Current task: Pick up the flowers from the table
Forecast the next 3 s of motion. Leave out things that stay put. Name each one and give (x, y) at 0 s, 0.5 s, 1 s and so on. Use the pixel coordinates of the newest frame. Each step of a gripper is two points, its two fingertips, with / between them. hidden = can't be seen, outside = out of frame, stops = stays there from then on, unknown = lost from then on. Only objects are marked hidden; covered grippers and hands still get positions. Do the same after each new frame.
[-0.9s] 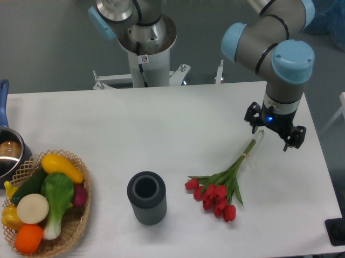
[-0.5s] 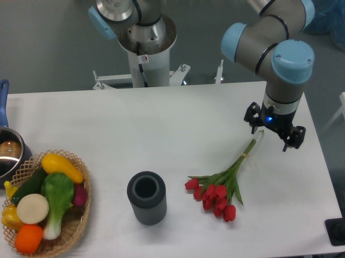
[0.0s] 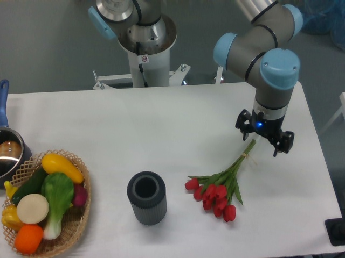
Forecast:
bunch of red tulips: (222, 185) (222, 185) (222, 185) (222, 185) (224, 184) (233, 184) (241, 185)
gripper: (275, 153)/(247, 139) (263, 160)/(235, 145) (252, 174)/(226, 159) (242, 180)/(217, 164) (232, 180)/(221, 173) (233, 176)/(233, 176) (247, 176)/(247, 176)

